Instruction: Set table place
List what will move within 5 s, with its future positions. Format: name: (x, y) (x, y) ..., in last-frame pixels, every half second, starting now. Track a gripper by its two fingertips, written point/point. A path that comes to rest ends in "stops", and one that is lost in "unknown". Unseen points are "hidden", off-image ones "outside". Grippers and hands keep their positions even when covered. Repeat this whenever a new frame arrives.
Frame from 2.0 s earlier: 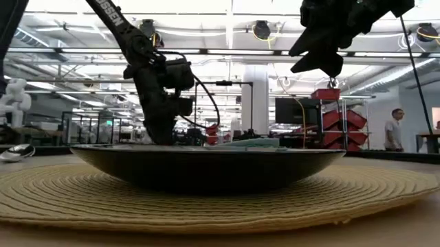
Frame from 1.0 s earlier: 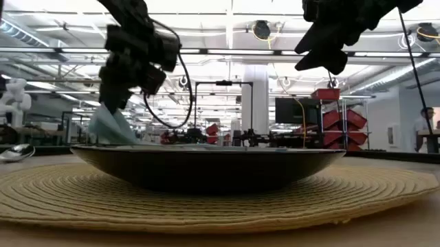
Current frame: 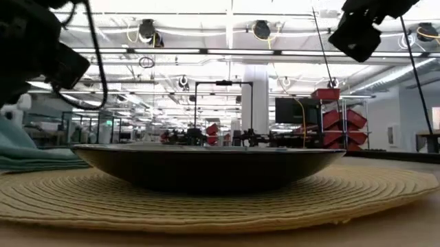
folded teal napkin: (24, 154) (28, 162) (29, 163) (29, 165) (29, 165) (29, 165) (29, 165) (29, 165) (32, 164) (36, 163) (36, 163)
right gripper: (342, 8)/(329, 40) (365, 0)/(345, 36) (367, 0)/(346, 36) (367, 0)/(346, 36) (364, 0)/(346, 35) (361, 0)/(345, 35) (354, 11)/(342, 45) (344, 30)/(337, 62) (339, 38)/(334, 70) (337, 40)/(332, 70) (329, 42)/(324, 70)

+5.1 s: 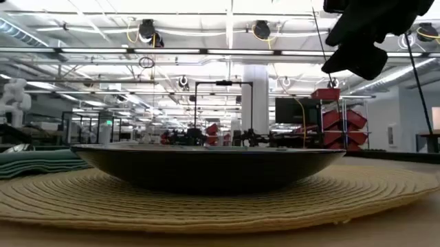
silver fork: hidden hidden hidden hidden hidden (43, 62) (41, 90) (35, 125) (40, 140) (53, 145) (65, 147)
left gripper: outside outside (117, 12)/(121, 10) outside outside (30, 63)/(34, 61) (26, 90)/(31, 89) (15, 126)/(22, 125) (23, 144)/(30, 144) (37, 151)/(45, 152) (48, 131)/(57, 132)
right gripper: (326, 43)/(322, 70) (272, 16)/(272, 26) (236, 10)/(237, 20) (233, 22)/(230, 48) (233, 17)/(230, 46) (238, 10)/(232, 40) (249, 11)/(238, 42) (266, 9)/(249, 42) (276, 6)/(256, 41) (283, 7)/(261, 43) (286, 10)/(264, 47)

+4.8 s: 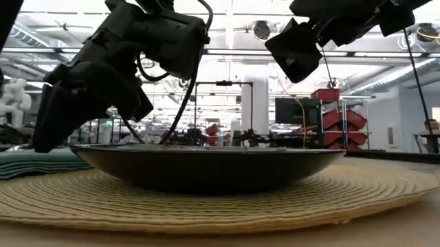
silver fork: (60, 148) (72, 146) (72, 146) (72, 146) (72, 146) (72, 146) (73, 146) (74, 146) stops
left gripper: (37, 151)/(47, 152) (65, 101)/(73, 103) (59, 131)/(67, 130) (67, 101)/(73, 101) (60, 127)/(66, 125) (49, 146)/(56, 145) (44, 149)/(53, 149) (42, 133)/(52, 133) (40, 117)/(50, 117) (46, 113)/(57, 112) (66, 125)/(77, 122)
right gripper: (289, 8)/(265, 44) (282, 14)/(262, 51) (278, 10)/(262, 49) (283, 6)/(265, 47) (284, 8)/(266, 48) (284, 5)/(265, 47) (285, 5)/(266, 47) (288, 5)/(268, 46) (292, 4)/(270, 46) (296, 4)/(273, 46) (302, 5)/(277, 48)

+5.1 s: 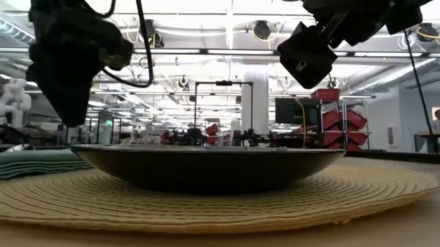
silver fork: (77, 146) (78, 146) (78, 146) (84, 127) (79, 122) (65, 134) (58, 143) (59, 147) stops
left gripper: (69, 127)/(81, 124) (65, 149)/(76, 148) (60, 151)/(71, 150) (67, 133)/(74, 133) (63, 126)/(69, 126) (49, 138)/(57, 138) (38, 149)/(51, 148) (28, 152)/(50, 150) (35, 137)/(56, 135) (66, 117)/(78, 114) (107, 119)/(116, 117)
right gripper: (303, 5)/(278, 48) (303, 7)/(278, 49) (303, 8)/(279, 50) (303, 8)/(279, 50) (304, 10)/(280, 51) (317, 9)/(285, 53) (329, 6)/(288, 53) (328, 5)/(288, 52) (327, 7)/(288, 53) (310, 25)/(280, 65) (270, 66)/(263, 91)

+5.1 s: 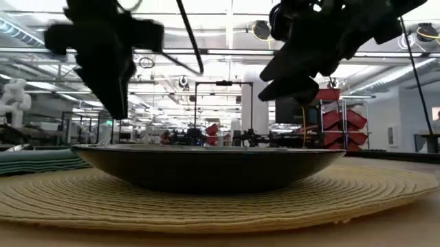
silver fork: (60, 148) (60, 148) (60, 148) (58, 148) (53, 148) stops
dark shallow plate: (208, 167) (208, 167) (208, 167) (205, 167) (193, 166) (187, 165) (187, 165) (190, 165) (195, 165) stops
round woven placemat: (210, 193) (210, 193) (209, 193) (204, 193) (189, 190) (188, 191) (188, 191) (190, 190) (195, 190) stops
left gripper: (118, 120)/(126, 118) (132, 131)/(140, 130) (137, 131)/(146, 131) (126, 148)/(136, 147) (113, 159)/(124, 158) (118, 159)/(129, 157) (131, 149)/(140, 146) (142, 110)/(149, 106) (111, 59)/(118, 53) (45, 84)/(60, 78) (10, 119)/(27, 117)
right gripper: (260, 77)/(258, 97) (258, 96)/(260, 111) (262, 127)/(265, 131) (263, 144)/(267, 147) (265, 156)/(269, 158) (274, 156)/(278, 158) (274, 156)/(278, 158) (274, 150)/(278, 153) (273, 110)/(276, 116) (283, 73)/(284, 86) (301, 67)/(299, 83)

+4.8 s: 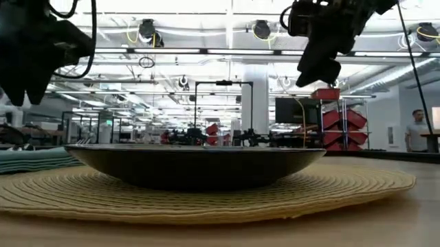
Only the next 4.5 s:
silver spoon: (14, 153) (14, 153) (14, 153) (20, 151) (28, 147) (73, 99) (161, 32) (218, 9) (246, 9) (274, 10)
left gripper: (17, 106)/(36, 104) (3, 134)/(16, 132) (0, 151)/(4, 149) (3, 152)/(7, 151) (7, 151)/(14, 150) (65, 101)/(70, 100) (175, 33)/(178, 31) (232, 7)/(236, 5) (249, 3)/(253, 3) (265, 0)/(269, 0)
right gripper: (298, 69)/(296, 85) (304, 65)/(301, 82) (308, 64)/(306, 79) (309, 64)/(308, 79) (309, 64)/(308, 78) (316, 75)/(316, 84) (344, 53)/(346, 57) (341, 25)/(345, 29) (309, 13)/(315, 19) (276, 0)/(284, 8)

